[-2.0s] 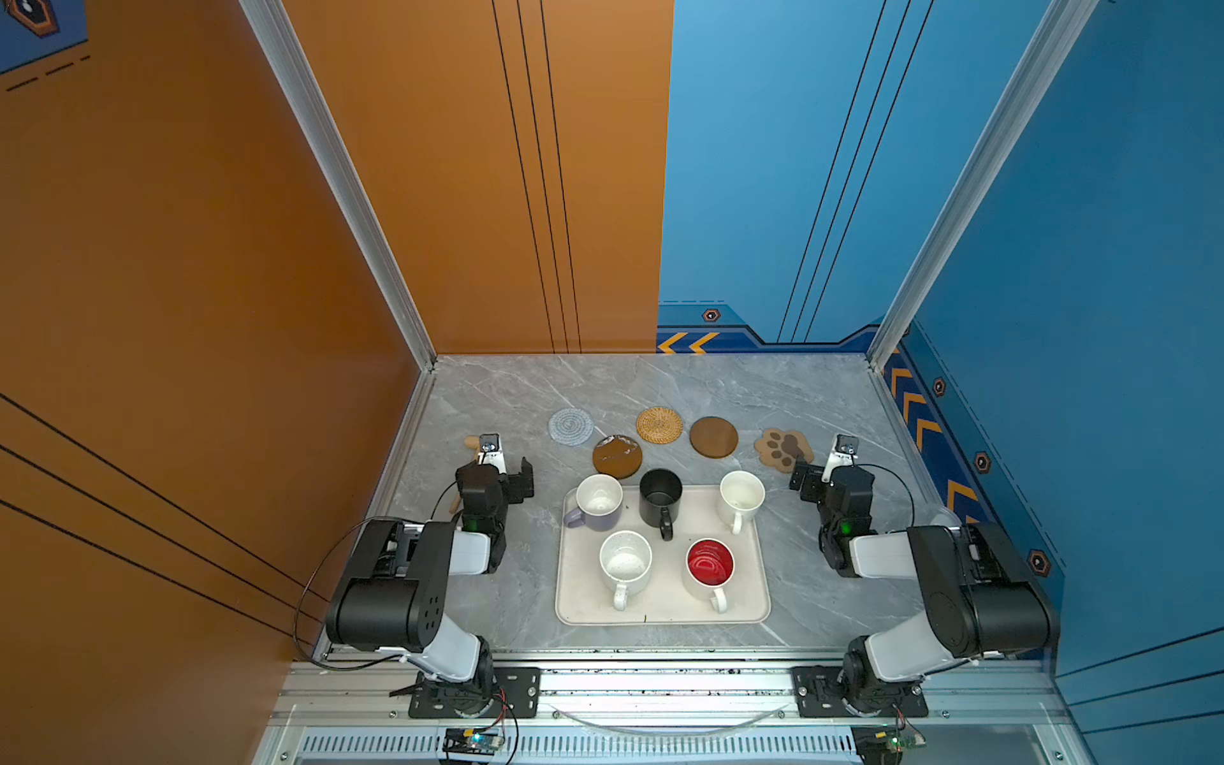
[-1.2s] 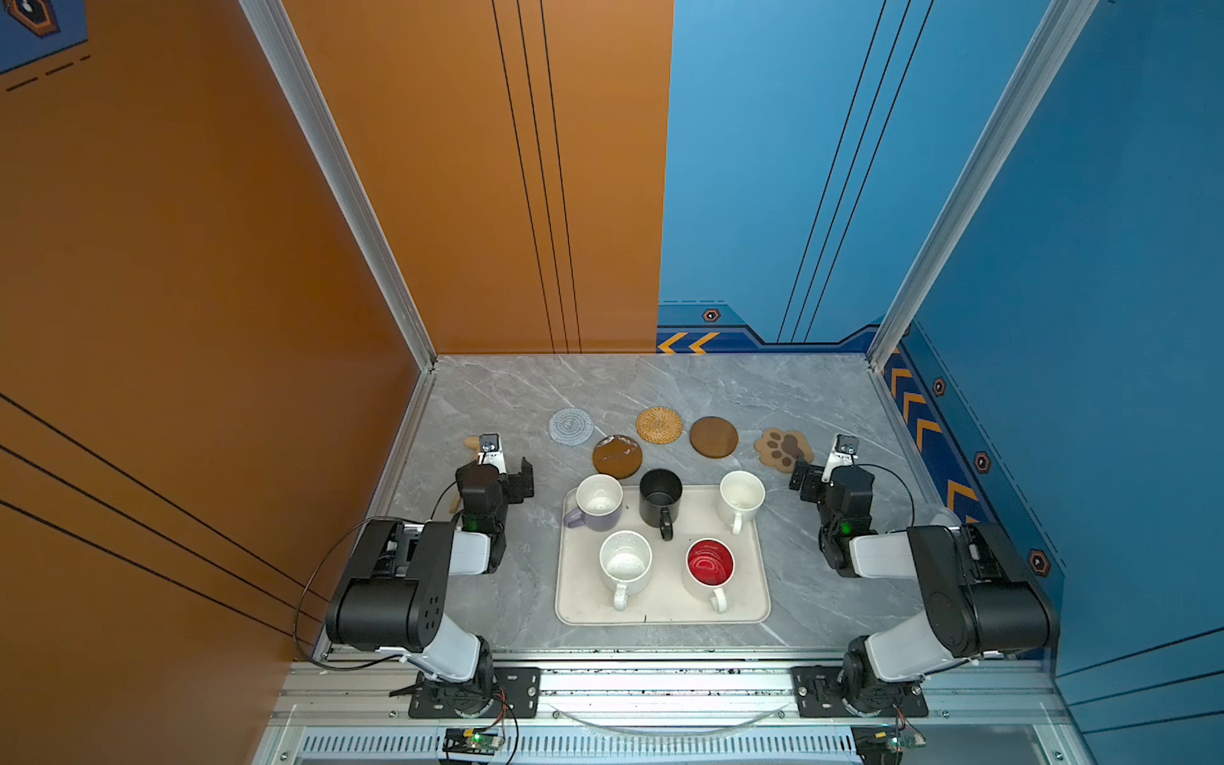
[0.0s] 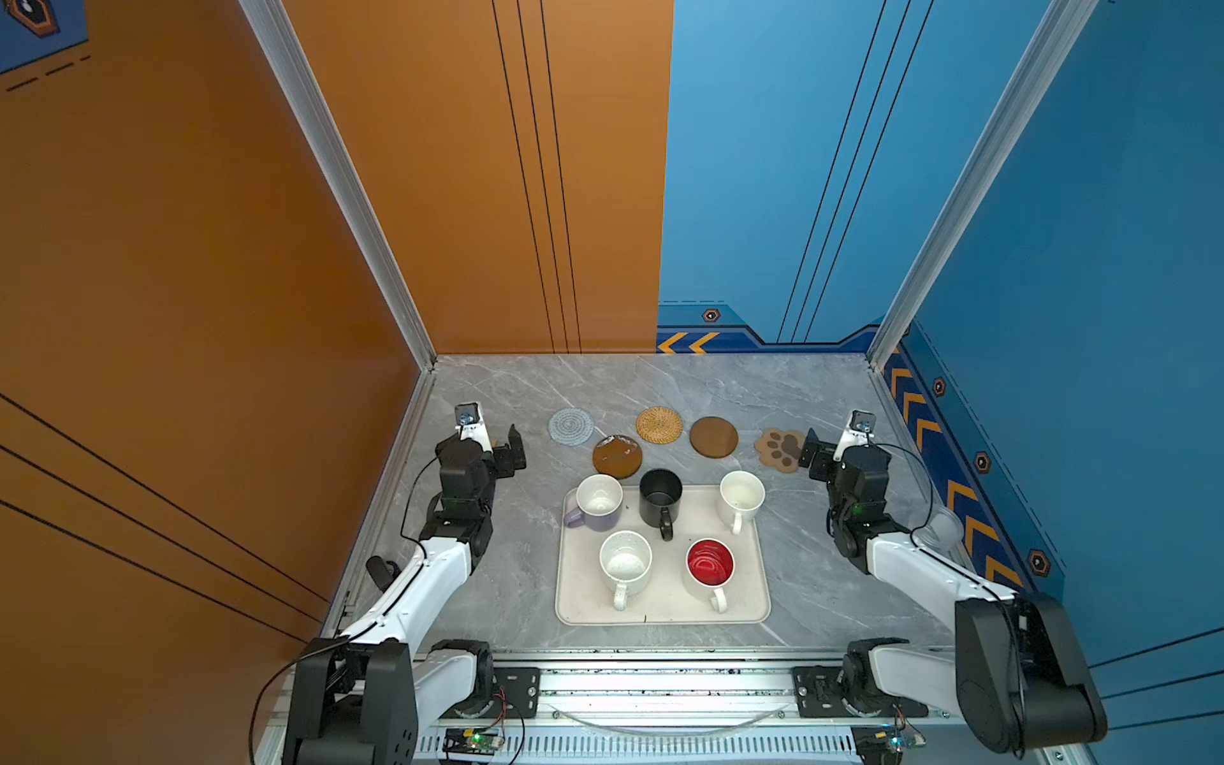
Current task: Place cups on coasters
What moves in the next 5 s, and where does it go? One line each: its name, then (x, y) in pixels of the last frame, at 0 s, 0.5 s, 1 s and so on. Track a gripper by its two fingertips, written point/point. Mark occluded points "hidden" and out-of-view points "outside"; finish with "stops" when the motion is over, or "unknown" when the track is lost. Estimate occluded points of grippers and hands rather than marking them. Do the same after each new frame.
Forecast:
robot's left gripper: (465, 433)/(514, 427) (520, 423)/(561, 422) (562, 406)/(596, 406) (610, 394)/(630, 394) (613, 436)/(628, 438) (612, 448)/(626, 450) (610, 448)/(625, 449) (611, 442)/(627, 444) (611, 441)/(626, 444) (615, 447)/(626, 450) (623, 462)/(634, 465)
robot's right gripper: (813, 432)/(863, 442) (784, 431)/(832, 432) (734, 438)/(777, 433) (703, 410)/(735, 410) (707, 411)/(737, 414) (706, 419)/(734, 422) (708, 418)/(736, 422) (710, 423)/(738, 427) stops

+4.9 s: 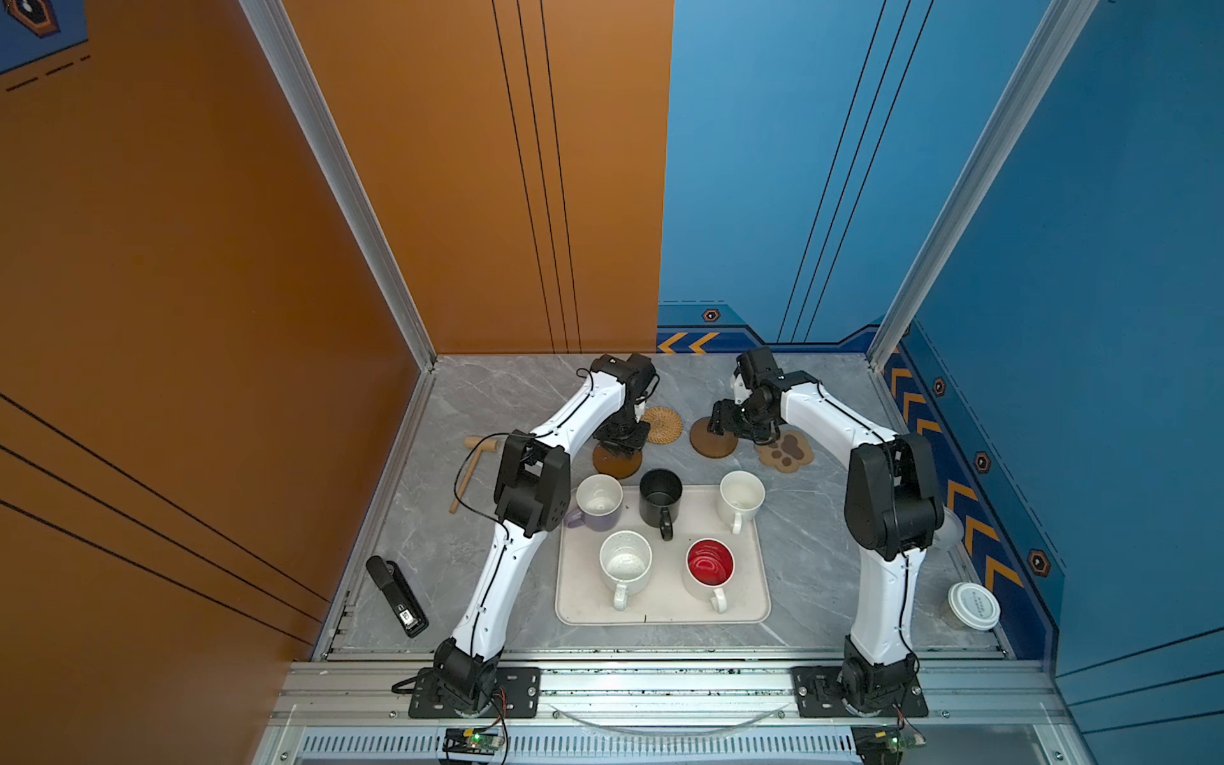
glossy brown round coaster: (616, 455) (616, 455) (616, 455) (615, 454) (614, 451) (614, 446) (614, 446) (615, 443) (616, 440) stops

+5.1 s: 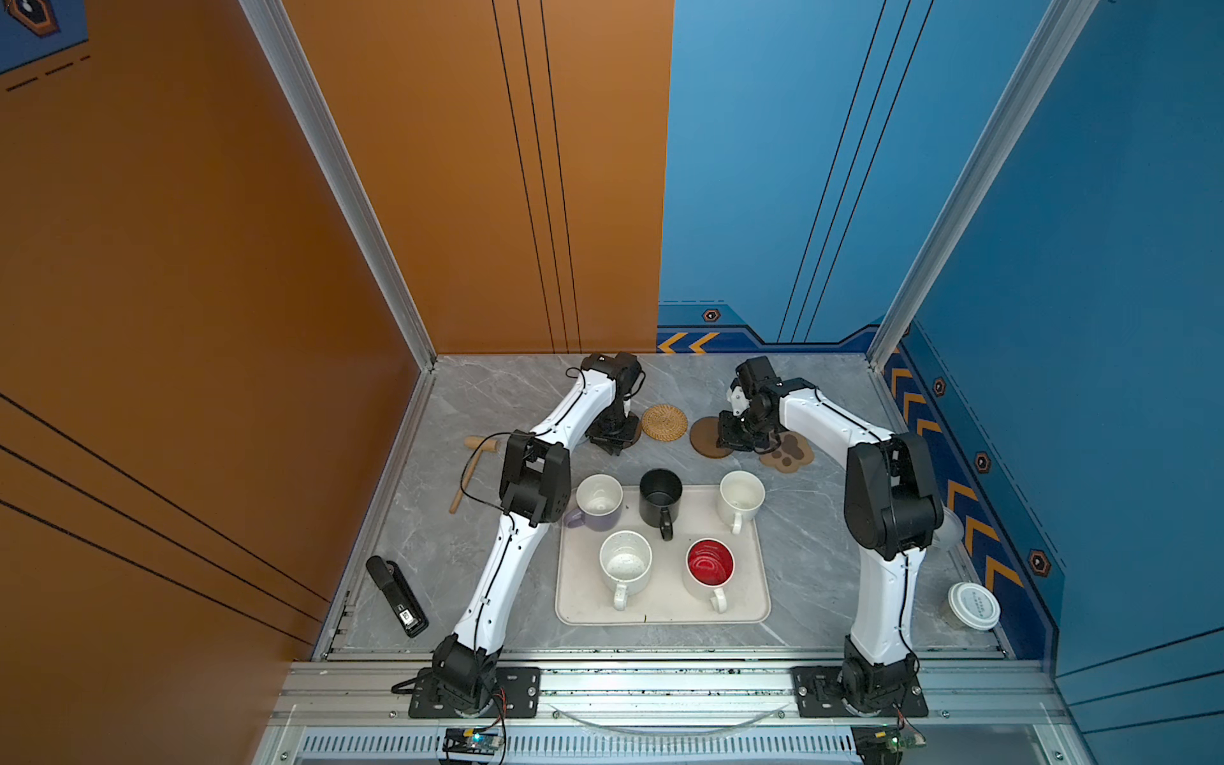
robot's right gripper: (720, 445)/(725, 446) (722, 466)/(722, 466) (718, 458)/(718, 458) (719, 451)/(720, 451) (743, 439)/(743, 440) (800, 456)/(800, 456) (811, 465)/(812, 466) (807, 465)/(807, 465) (804, 465)/(805, 465) (800, 457)/(801, 458) (796, 446)/(797, 446)

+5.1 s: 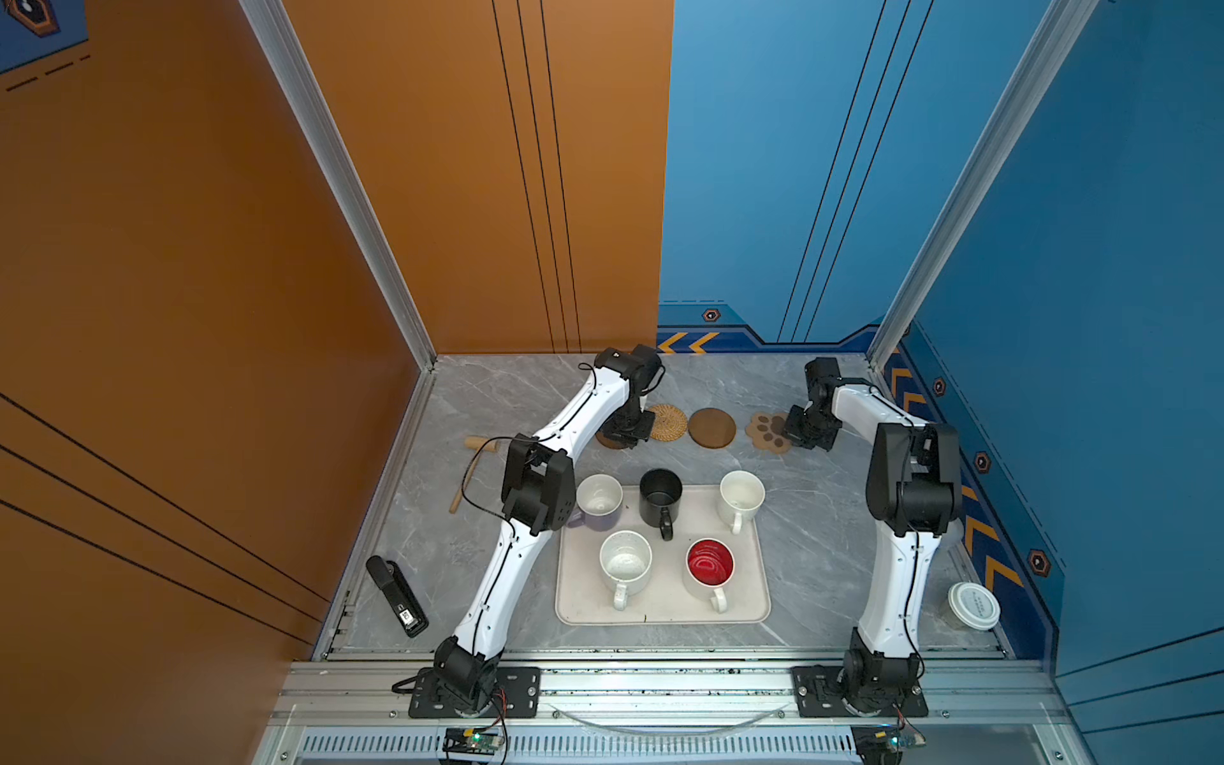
robot's left gripper: (628, 446)/(634, 447) (625, 429)/(634, 431) (574, 422)/(605, 426) (540, 496)/(566, 491) (544, 515)/(568, 515) (556, 506)/(579, 510) (561, 508)/(583, 513) (564, 511)/(584, 517) (570, 514)/(588, 520) stops
robot's right gripper: (795, 443)/(796, 444) (790, 437)/(791, 437) (778, 397)/(793, 403) (753, 404)/(769, 410) (747, 405)/(763, 410) (745, 404)/(762, 409) (749, 401)/(766, 407) stops

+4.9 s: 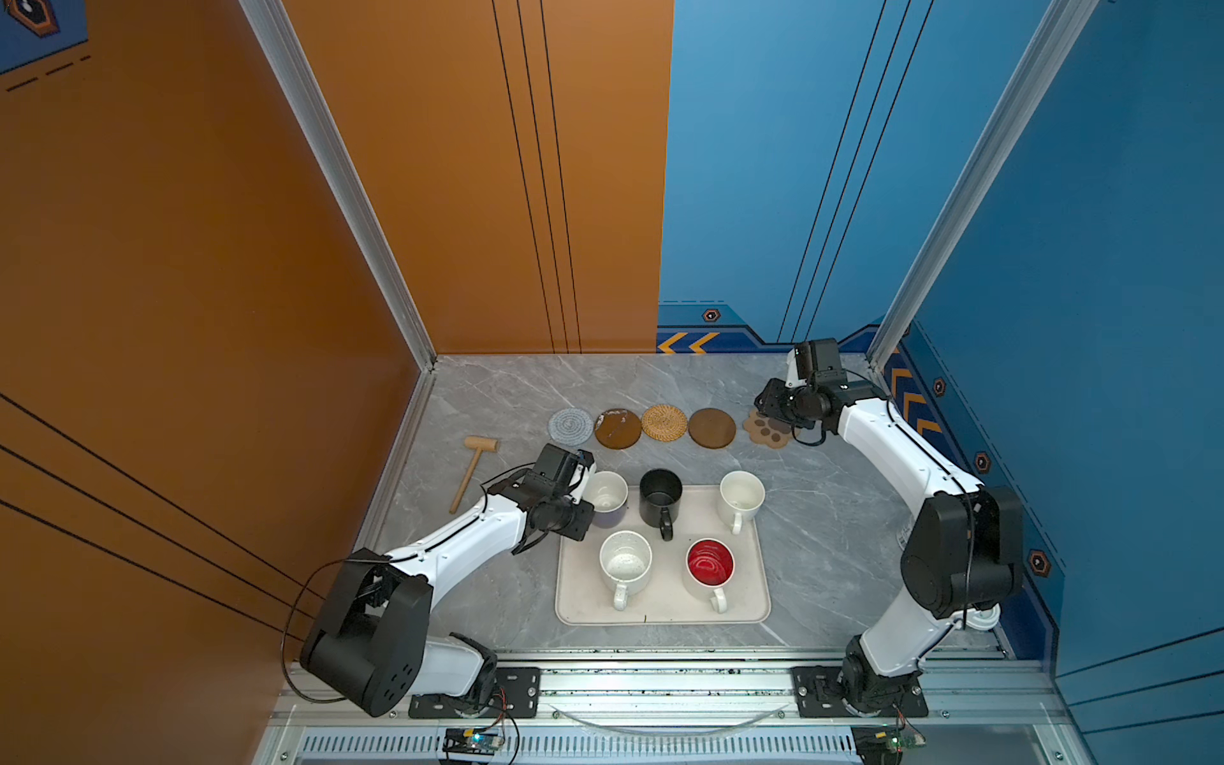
lavender mug: (602, 499) (599, 493) (587, 484) (583, 432) hidden hidden hidden hidden hidden hidden hidden
robot's left gripper: (577, 517)/(591, 522) (584, 520)/(589, 522) (573, 511)/(579, 513) (573, 462)/(579, 464) (569, 434)/(574, 435) (562, 429)/(568, 429) (565, 435)/(570, 436) (568, 435)/(573, 435) (568, 436)/(574, 436) (562, 435)/(578, 435) (552, 435)/(575, 435)

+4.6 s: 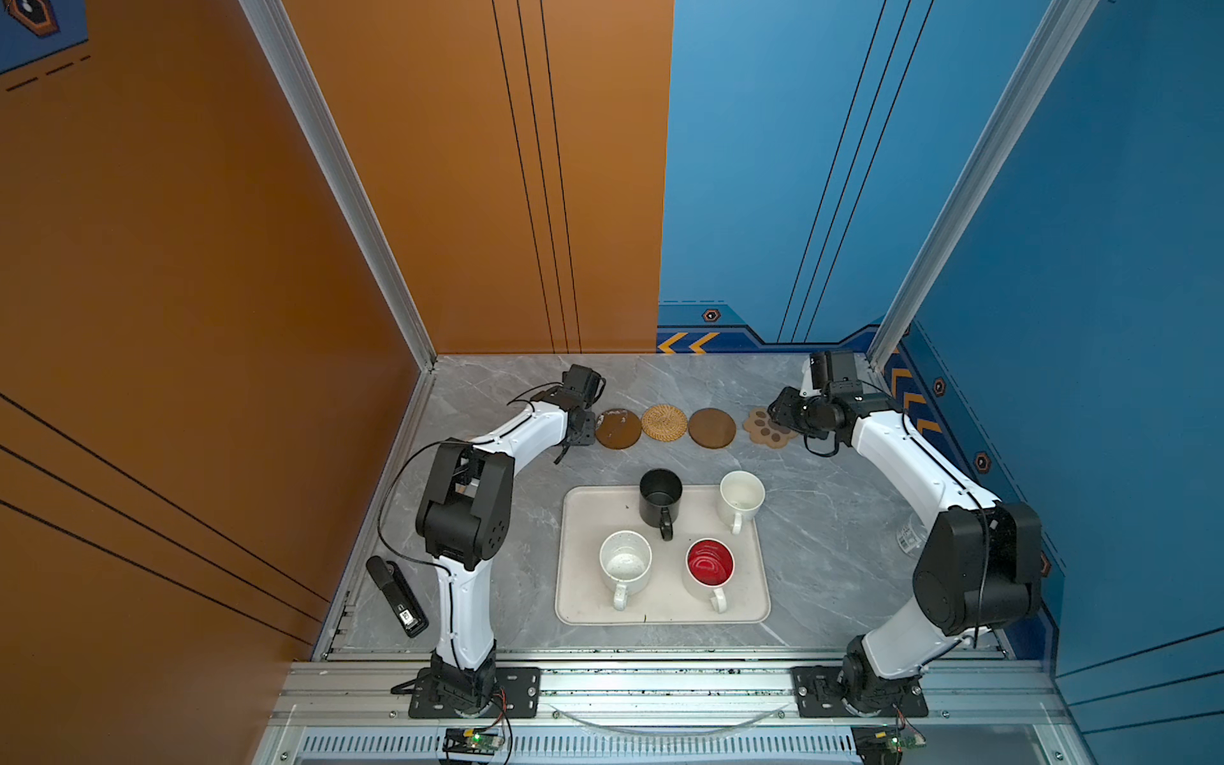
robot's left gripper: (560, 433)/(579, 433) (551, 436)/(575, 436) (559, 435)/(587, 436) (579, 435)/(607, 439) (580, 435)/(608, 440) (577, 446)/(605, 451) stops
robot's right gripper: (771, 410)/(788, 417) (770, 410)/(786, 417) (761, 412)/(779, 418) (737, 438)/(762, 439) (718, 491)/(745, 491) (728, 512)/(752, 514) (730, 518)/(753, 521) (725, 518)/(746, 522) (725, 520)/(744, 524) stops

